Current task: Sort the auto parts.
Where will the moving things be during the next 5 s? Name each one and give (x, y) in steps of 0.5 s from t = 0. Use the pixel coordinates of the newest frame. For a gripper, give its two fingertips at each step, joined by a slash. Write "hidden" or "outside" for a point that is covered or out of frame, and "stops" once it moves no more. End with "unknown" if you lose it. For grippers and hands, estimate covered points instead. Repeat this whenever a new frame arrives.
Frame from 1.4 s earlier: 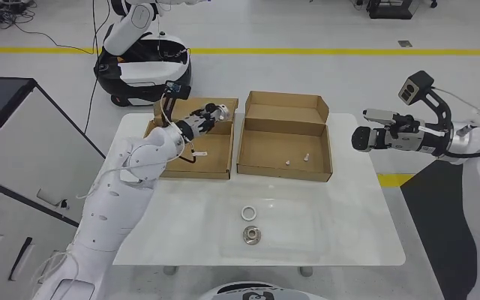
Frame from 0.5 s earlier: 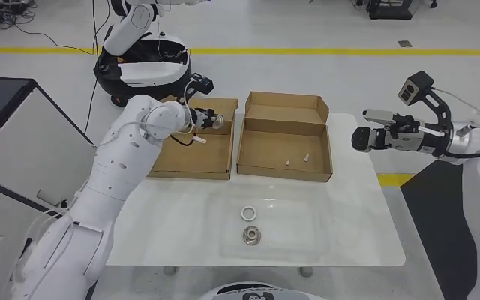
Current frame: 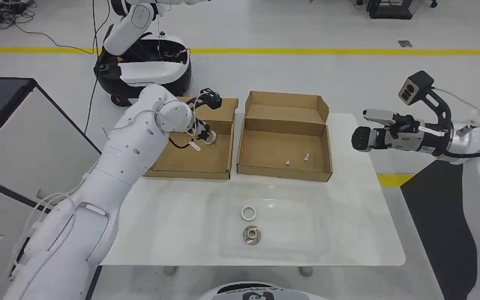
white ring: (210, 137) (210, 143) (210, 149) (210, 155) (212, 156) (212, 156) (212, 156) hidden hidden hidden (212, 156)
robot's left gripper: (206, 135)/(207, 135) (209, 147)/(209, 148) (206, 150)/(207, 151) (205, 151)/(208, 154) (194, 130)/(219, 153) (198, 110)/(223, 137) (221, 128)/(242, 167) (230, 151)/(246, 196) (234, 154)/(249, 200) (238, 169)/(248, 217) (242, 183)/(251, 233)

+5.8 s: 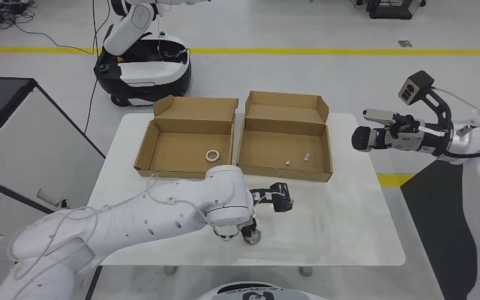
metal flange: (252, 235) (252, 235) (252, 235) (252, 237) (252, 239) (252, 237) (252, 234) (252, 234) (252, 234) (257, 231) (260, 217)
robot's left gripper: (245, 192)/(252, 242) (248, 199)/(253, 248) (250, 213)/(253, 248) (251, 222)/(254, 250) (249, 223)/(251, 247) (248, 222)/(250, 243) (249, 222)/(251, 243) (249, 220)/(250, 242) (249, 229)/(249, 234) (254, 225)/(255, 231) (259, 220)/(259, 226)

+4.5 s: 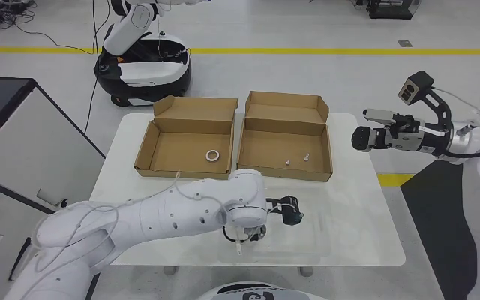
metal flange: (257, 231) (260, 217) (264, 202) (264, 195) (261, 192) (250, 180) (229, 154) (217, 146) (186, 130) (176, 125) (194, 134)
robot's left gripper: (254, 225)/(255, 231) (259, 220)/(259, 226) (267, 203)/(268, 208) (255, 186)/(257, 191) (257, 187)/(257, 193) (258, 176)/(258, 181) (232, 155)/(226, 159) (221, 146)/(211, 149) (200, 134)/(187, 137) (149, 115)/(132, 116) (189, 132)/(175, 134)

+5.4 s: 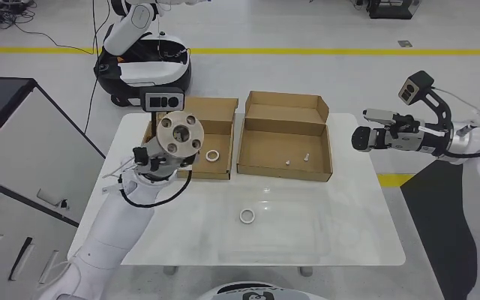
metal flange: (180, 134) (168, 135) (184, 130) (171, 126) (180, 126) (212, 123) (233, 142) (228, 135) (219, 134) (197, 133) (185, 139)
robot's left gripper: (190, 137)/(176, 138) (167, 139)/(150, 141) (200, 137)/(188, 139) (177, 131)/(162, 132) (177, 131)/(162, 132) (216, 126)/(208, 125) (235, 144)/(233, 143) (221, 137)/(224, 137) (215, 138)/(218, 138) (193, 134)/(197, 133) (186, 143)/(191, 143)

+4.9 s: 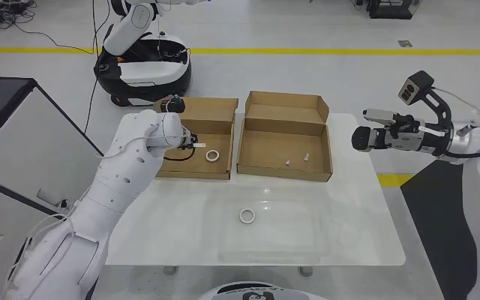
metal flange: (185, 138) (184, 145) (183, 149) (183, 149) (183, 149) (183, 149) (183, 149) hidden hidden hidden hidden
robot's left gripper: (186, 142)/(191, 142) (183, 146)/(187, 145) (180, 148)/(185, 148) (177, 150)/(186, 150) (161, 142)/(198, 139) (164, 136)/(206, 138) (170, 141)/(211, 145) (200, 139)/(235, 163) (240, 154)/(256, 199) (245, 157)/(259, 204) (256, 183)/(260, 236)

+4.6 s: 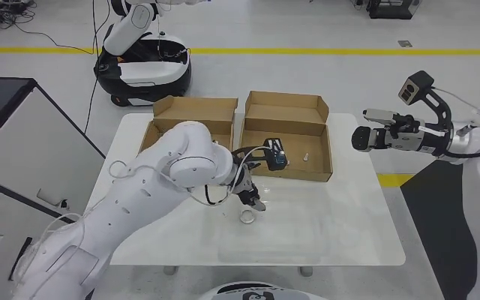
robot's left gripper: (251, 163)/(262, 212) (255, 183)/(259, 236) (257, 196)/(258, 247) (254, 204)/(254, 239) (249, 204)/(250, 228) (247, 200)/(248, 224) (246, 198)/(247, 219) (248, 204)/(249, 227) (248, 206)/(249, 228) stops

